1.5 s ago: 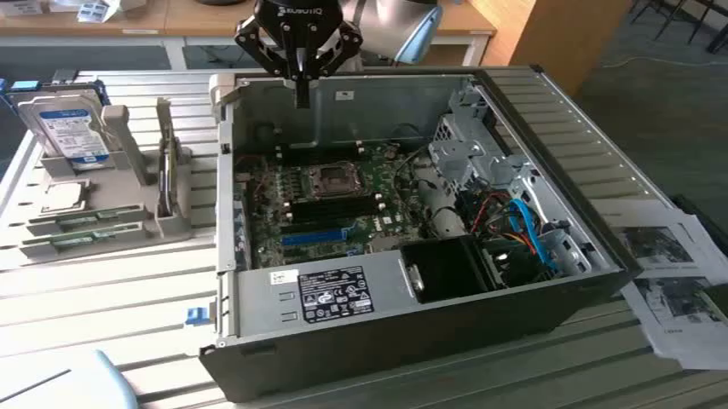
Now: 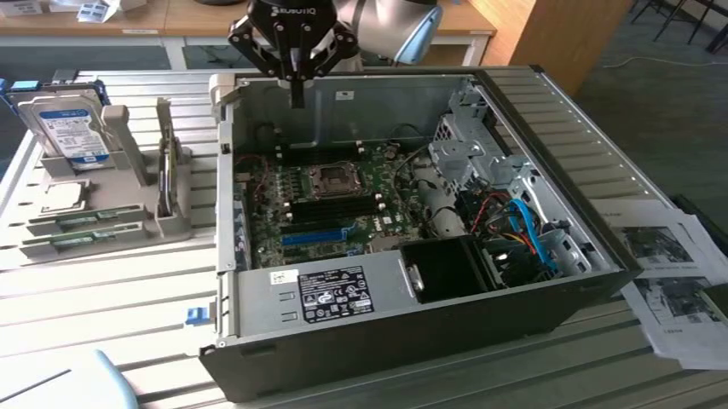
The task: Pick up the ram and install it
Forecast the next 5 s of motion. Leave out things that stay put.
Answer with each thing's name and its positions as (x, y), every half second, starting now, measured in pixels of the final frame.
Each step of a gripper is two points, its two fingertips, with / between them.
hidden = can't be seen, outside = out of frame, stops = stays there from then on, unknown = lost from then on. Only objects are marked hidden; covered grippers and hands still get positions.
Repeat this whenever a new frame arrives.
black Robotiq gripper: (296, 107)/(301, 107) (291, 107)/(297, 107) (286, 108)/(292, 108) (281, 108)/(287, 108) (275, 108)/(281, 108) (269, 109)/(274, 109) (263, 109)/(268, 109) (256, 109)/(262, 109) (250, 110)/(256, 110) (245, 110)/(250, 110) (239, 110)/(245, 110)

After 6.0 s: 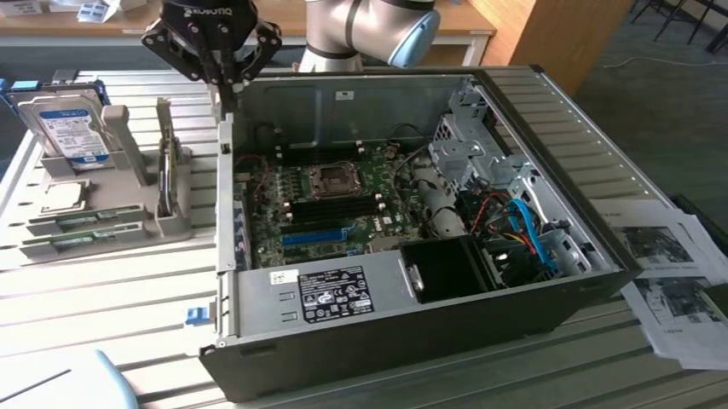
black Robotiq gripper: (227, 111)/(233, 111) (219, 112)/(225, 112) (211, 112)/(217, 112) (203, 113)/(209, 113) (194, 114)/(199, 114) (183, 115)/(189, 115) (174, 116)/(179, 116) (163, 116)/(169, 116) (153, 117)/(159, 117) (144, 118)/(150, 118) (135, 119)/(140, 119)

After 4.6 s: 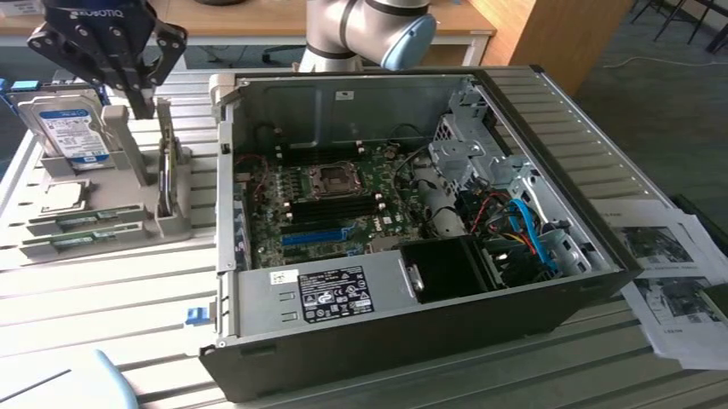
black Robotiq gripper: (142, 118)/(148, 118) (133, 119)/(138, 119) (123, 120)/(129, 120) (114, 121)/(119, 121) (104, 121)/(110, 121) (93, 123)/(99, 123) (82, 124)/(88, 124) (71, 125)/(76, 125) (59, 127)/(65, 127) (47, 128)/(52, 128) (39, 129)/(45, 129)

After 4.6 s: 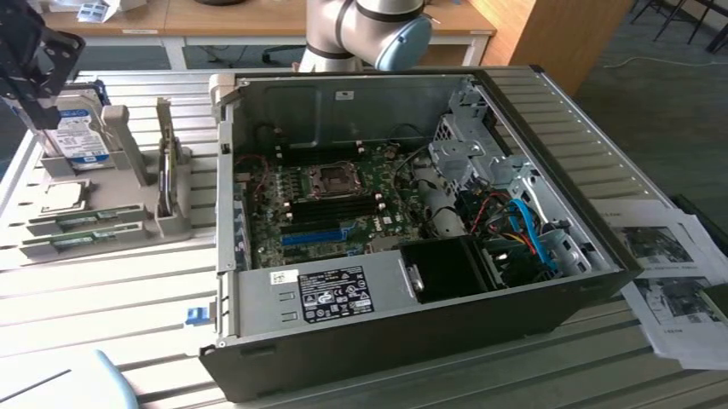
black Robotiq gripper: (44, 128)/(50, 128) (38, 129)/(44, 129) (32, 130)/(37, 130) (25, 130)/(31, 130) (22, 131)/(27, 131) (22, 131)/(27, 131) (22, 131)/(27, 131) (22, 131)/(27, 131) (22, 130)/(28, 130) (24, 127)/(30, 127) (27, 122)/(32, 122)

